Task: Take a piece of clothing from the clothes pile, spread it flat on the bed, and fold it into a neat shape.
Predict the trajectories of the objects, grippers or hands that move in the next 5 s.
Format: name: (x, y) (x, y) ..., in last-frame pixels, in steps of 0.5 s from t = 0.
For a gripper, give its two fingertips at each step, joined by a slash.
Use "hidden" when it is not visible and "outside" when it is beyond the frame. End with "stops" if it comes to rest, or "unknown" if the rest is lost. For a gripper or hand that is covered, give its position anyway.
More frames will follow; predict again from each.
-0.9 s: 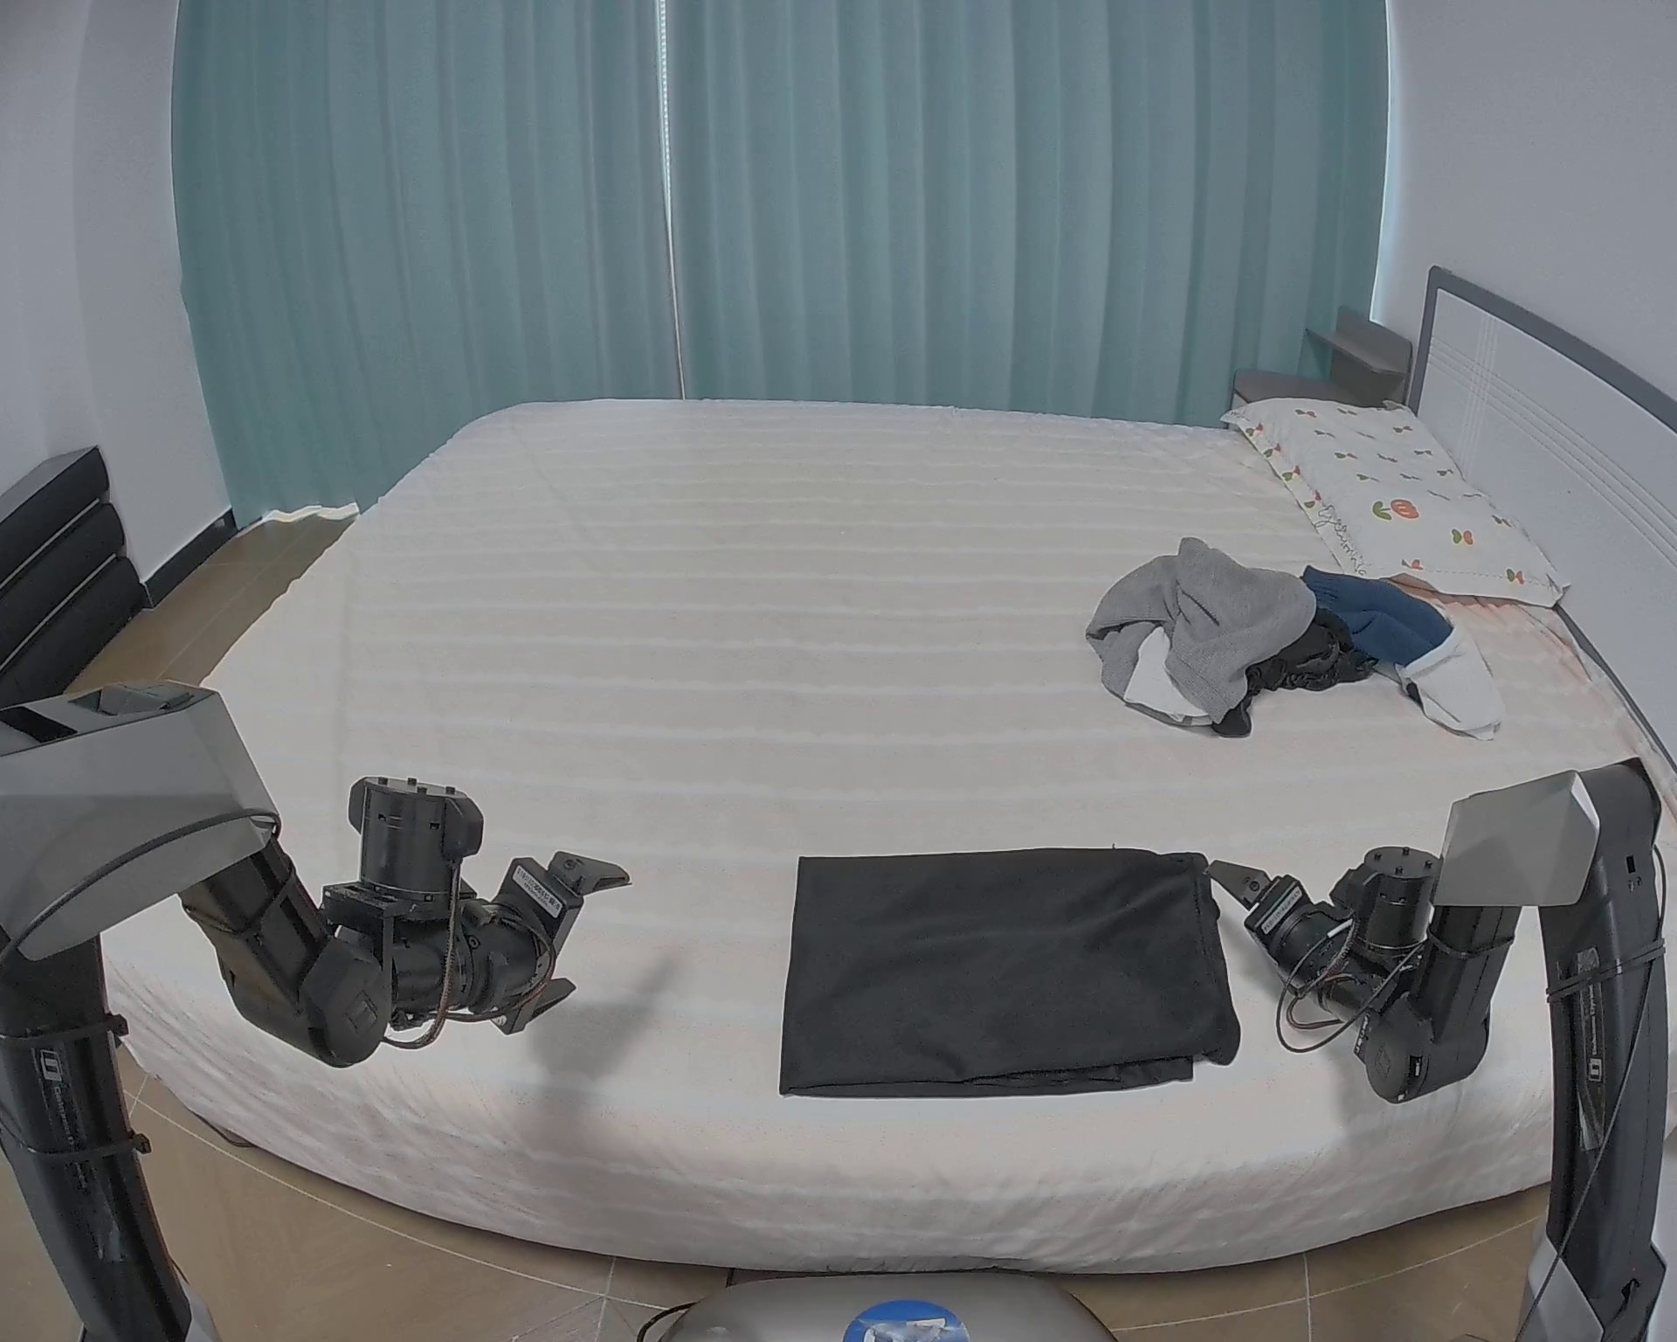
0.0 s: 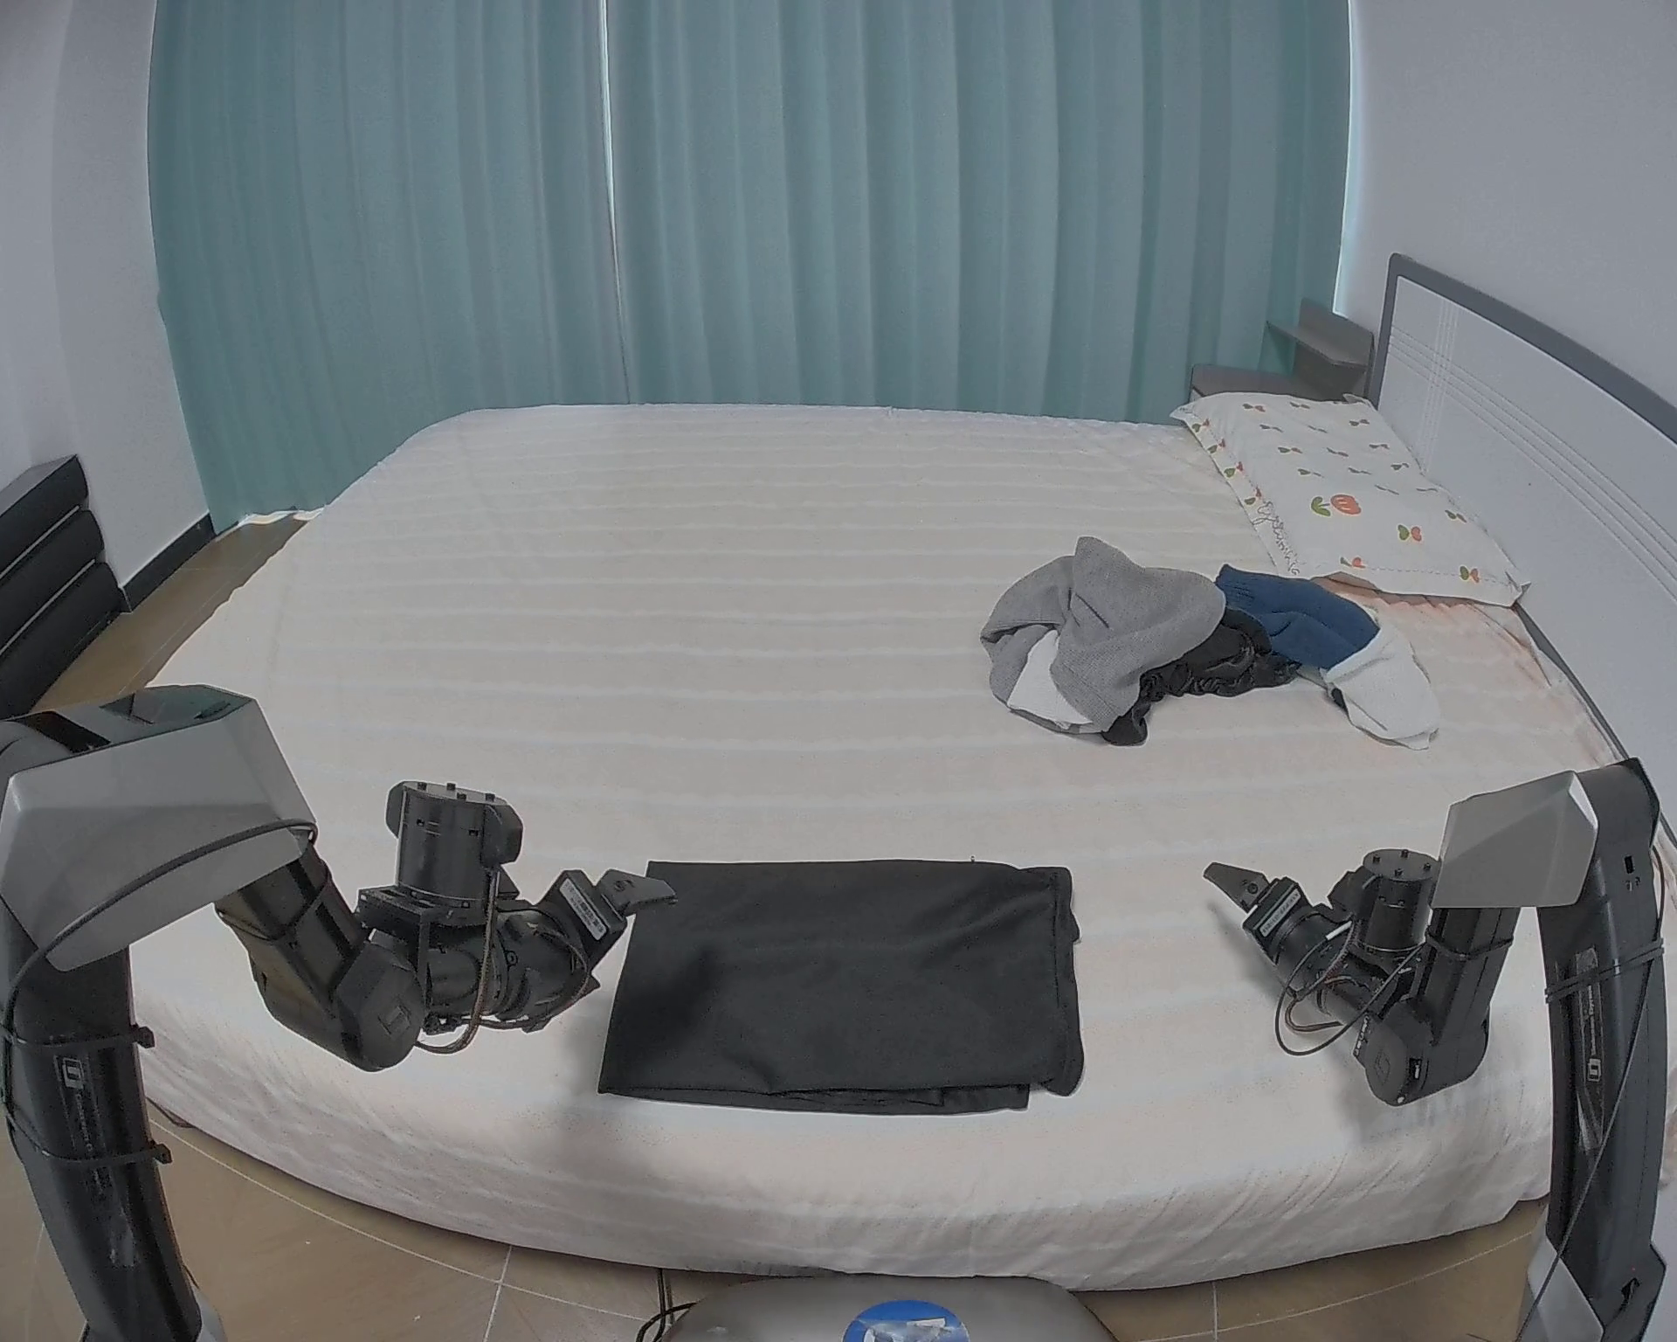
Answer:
folded black garment: (846, 983) (846, 989) (846, 991) (846, 991) (845, 992) (844, 993) (847, 996) (853, 1000) (859, 1004) stops
robot's left gripper: (591, 980)/(663, 896) (602, 980)/(691, 941) (605, 981)/(692, 946) (641, 977)/(658, 970) (641, 990)/(646, 988) (640, 988)/(646, 985) (637, 988)/(643, 985) (636, 984)/(642, 981) (636, 988)/(642, 985) (634, 993)/(640, 990) (642, 1000)/(649, 997)

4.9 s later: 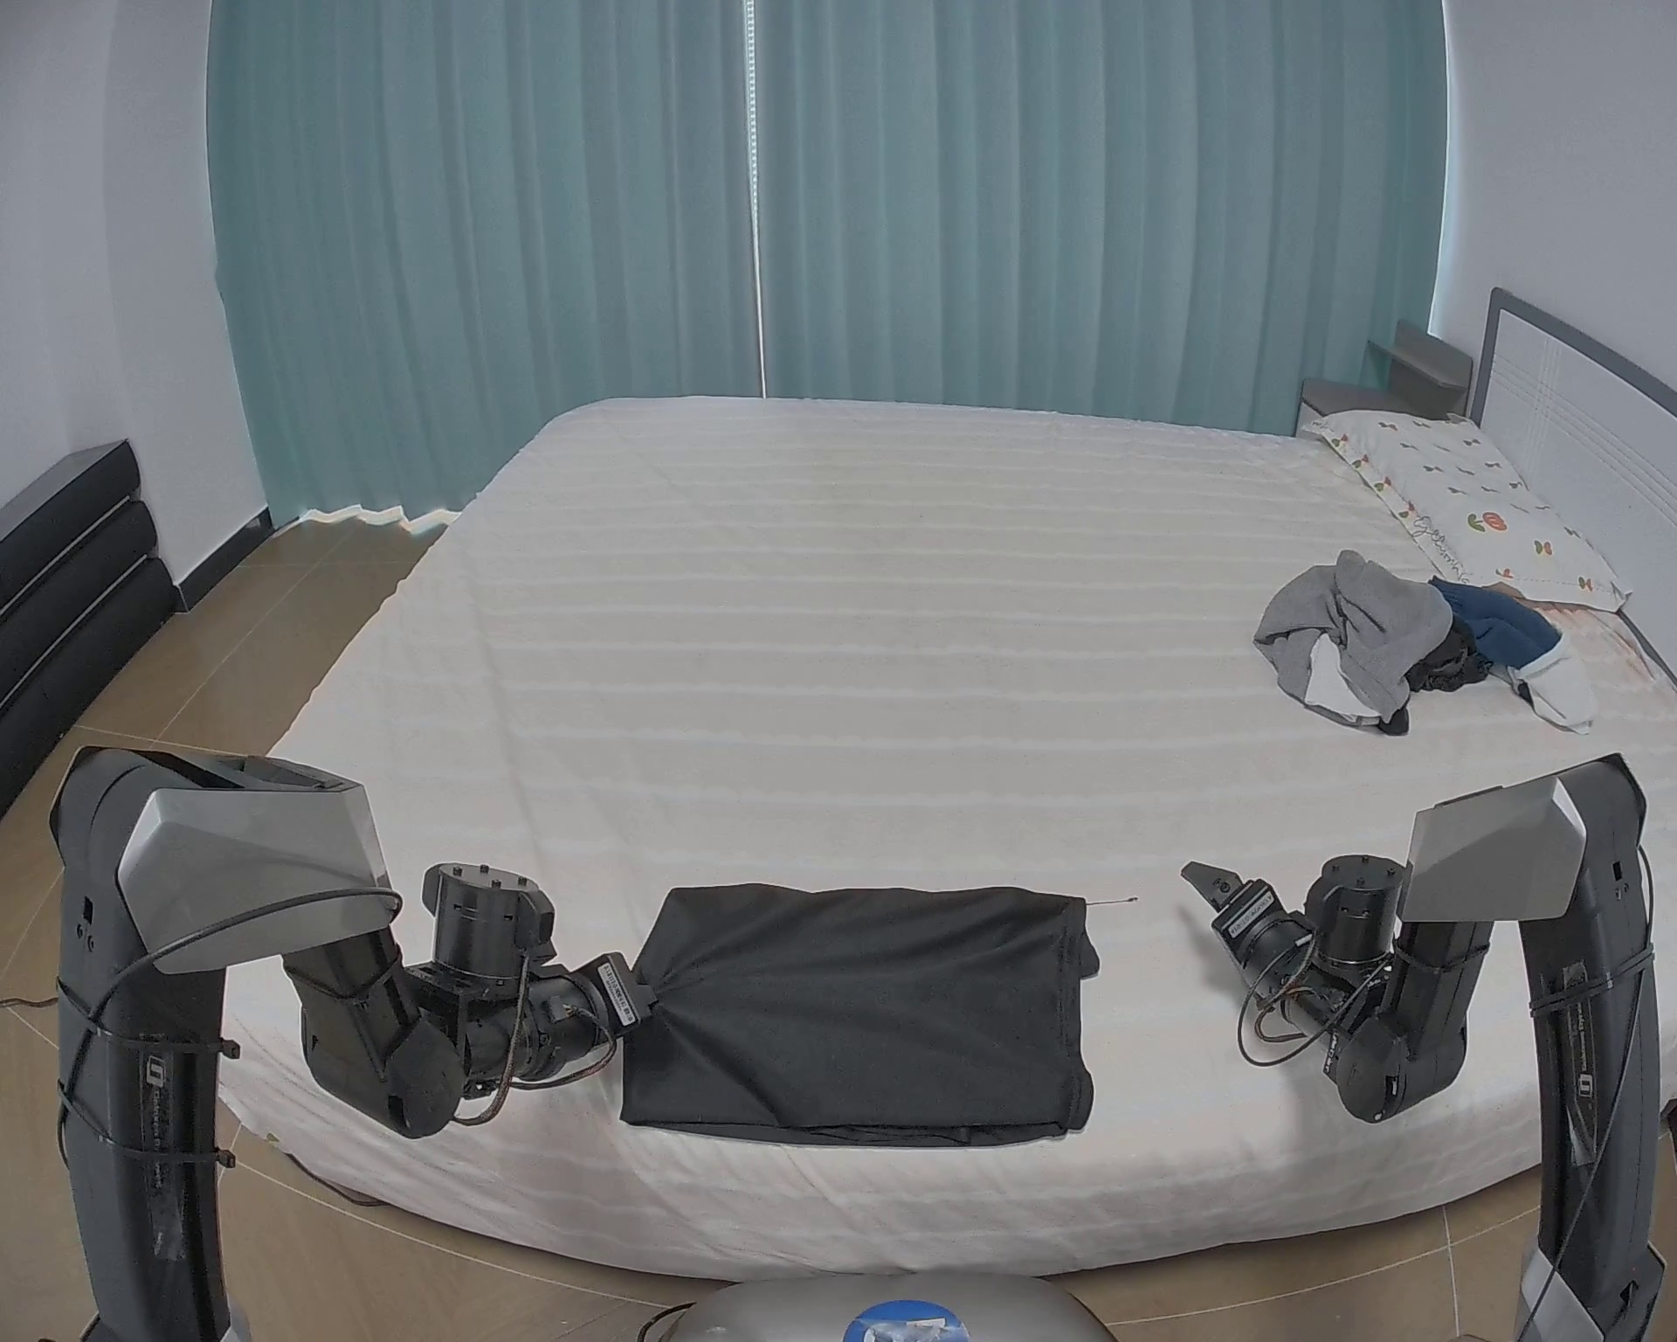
robot's left gripper: (640, 999)/(646, 995) (659, 1002)/(665, 998) (611, 1025)/(700, 972) (544, 931)/(628, 860) (380, 829)/(474, 753) (184, 825)/(275, 755) (38, 952)/(117, 929) outside/(13, 1062) outside/(67, 1079) (48, 1092)/(167, 1155) (71, 1104)/(188, 1172)
robot's right gripper: (1193, 861)/(1236, 933) (1192, 863)/(1235, 935) (1192, 869)/(1236, 940) (1202, 881)/(1268, 933) (1323, 815)/(1400, 857) (1465, 887)/(1543, 890) (1532, 1107)/(1617, 1048) (1589, 1123)/outside (1575, 1129)/(1668, 1062) stops

